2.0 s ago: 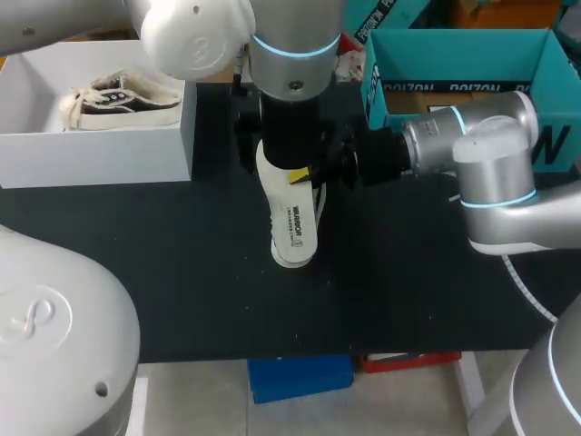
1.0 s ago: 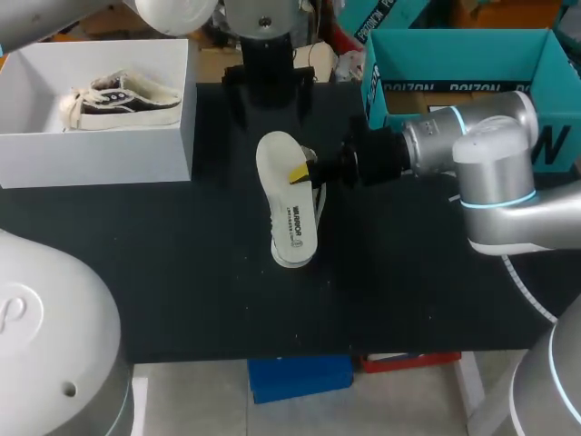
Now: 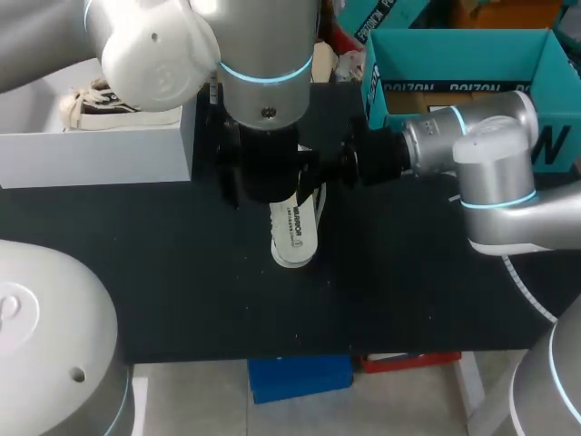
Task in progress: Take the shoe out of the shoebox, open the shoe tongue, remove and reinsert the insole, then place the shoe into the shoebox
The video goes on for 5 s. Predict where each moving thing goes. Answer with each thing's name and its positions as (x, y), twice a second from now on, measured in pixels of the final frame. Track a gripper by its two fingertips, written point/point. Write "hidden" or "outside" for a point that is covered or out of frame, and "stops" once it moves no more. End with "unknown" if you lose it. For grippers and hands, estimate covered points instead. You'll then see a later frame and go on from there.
robot's left gripper: (298, 203)/(243, 206) (285, 206)/(232, 211) (272, 207)/(221, 216) (262, 191)/(215, 210) (236, 193)/(205, 223) (219, 198)/(209, 228) (209, 221)/(213, 242) (218, 228)/(222, 246) (237, 218)/(241, 234) (271, 202)/(272, 224) (284, 206)/(284, 215)

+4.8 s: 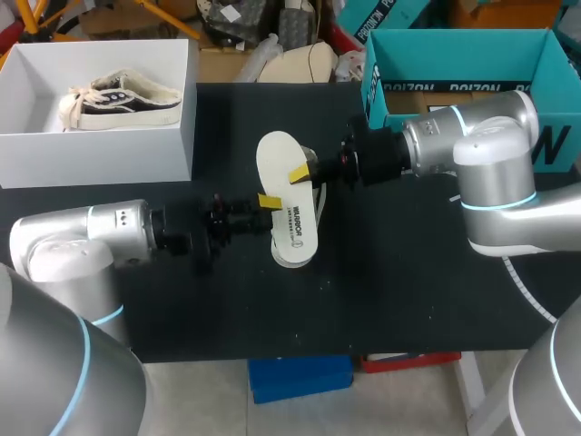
white insole: (288, 195) (288, 195) (289, 195) (288, 208) (271, 238) (251, 270) (251, 269) (251, 272) (251, 281) (254, 259) (272, 249)
robot's left gripper: (281, 206)/(282, 218) (286, 203)/(287, 210) (287, 196)/(288, 204) (291, 209)/(291, 210) (276, 259)/(275, 261) (252, 272)/(250, 273) (251, 271)/(250, 273) (251, 271)/(250, 272) (249, 286)/(247, 287) (254, 257)/(252, 259) (272, 251)/(270, 253)
robot's right gripper: (288, 180)/(288, 181) (288, 180)/(288, 181) (288, 180)/(288, 181) (291, 173)/(294, 183) (303, 184)/(319, 201) (315, 193)/(333, 210) (316, 203)/(337, 216) (330, 233)/(364, 237) (335, 243)/(371, 246) stops

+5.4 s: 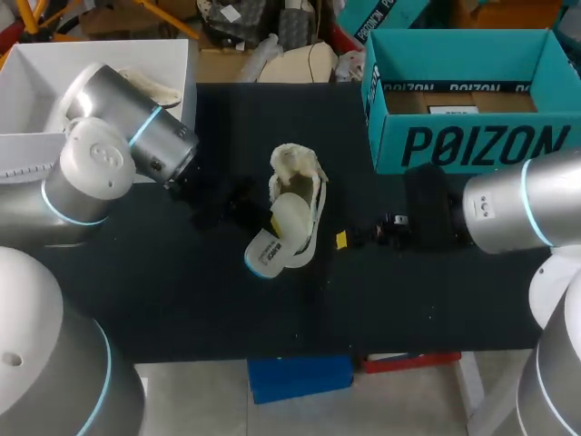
white insole: (281, 235) (294, 219) (293, 221) (291, 223) (291, 223) (292, 217) (295, 208) stops
robot's left gripper: (280, 236)/(279, 238) (295, 221)/(294, 222) (303, 211)/(287, 226) (294, 229)/(278, 241) (277, 246)/(269, 252) (278, 238)/(276, 239) (283, 229)/(282, 230) (289, 224)/(288, 226) (295, 232)/(290, 234) (291, 215)/(274, 221) (287, 220)/(287, 220)

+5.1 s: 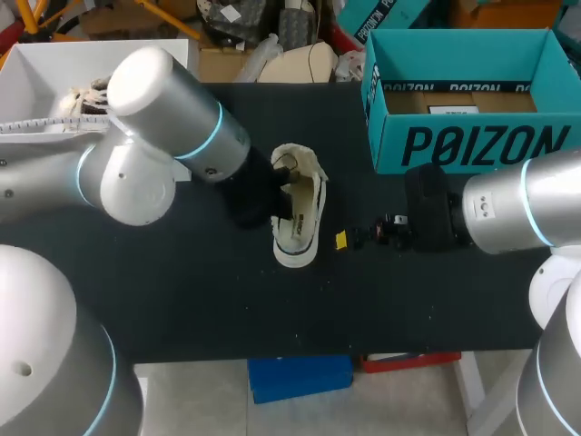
robot's left gripper: (293, 217)/(293, 217) (299, 169)/(299, 169) (283, 133)/(283, 133) (285, 118)/(285, 118) (300, 137)/(300, 137) (311, 171)/(311, 171) (313, 177)/(313, 177) (283, 153)/(283, 153) (292, 173)/(292, 173) (295, 183)/(295, 183) (276, 161)/(254, 187)

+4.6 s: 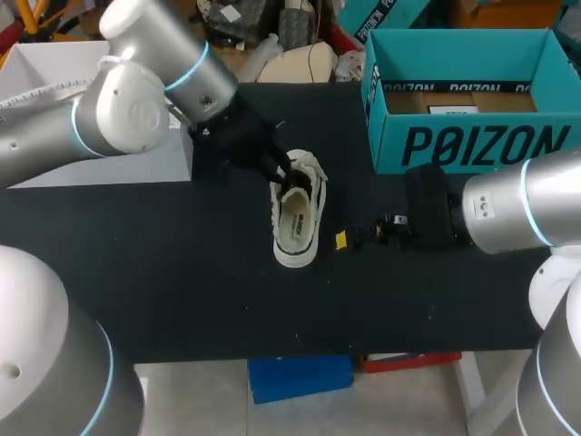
robot's left gripper: (292, 178)/(288, 181) (276, 159)/(250, 191) (273, 160)/(247, 201) (233, 148)/(223, 188) (214, 158)/(207, 198) stops
robot's right gripper: (338, 243)/(373, 246) (338, 243)/(373, 246) (338, 243)/(373, 246) (338, 243)/(373, 246) (338, 243)/(373, 246) (345, 229)/(382, 231) (317, 200)/(361, 202) (310, 194)/(357, 191) (308, 189)/(331, 187) (305, 194)/(326, 192) (310, 193)/(328, 191)

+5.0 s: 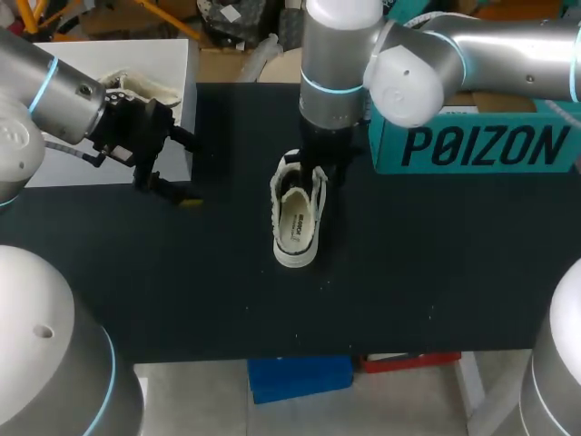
white insole: (296, 207) (295, 208) (294, 209) (295, 203) (309, 174) hidden hidden hidden hidden hidden hidden
black and white canvas shoe: (297, 206) (296, 207) (295, 208) (295, 202) (314, 165) (343, 139) (373, 112) (423, 94) (467, 79) (478, 74) (481, 78)
robot's right gripper: (310, 193)/(328, 191) (308, 202)/(322, 200) (309, 207)/(320, 206) (312, 204)/(312, 204) (332, 148)/(333, 148) (350, 99)/(351, 98) (366, 96)/(366, 96) (423, 80)/(423, 79) (464, 63)/(464, 62) (477, 60)/(477, 60) (480, 66)/(480, 66)

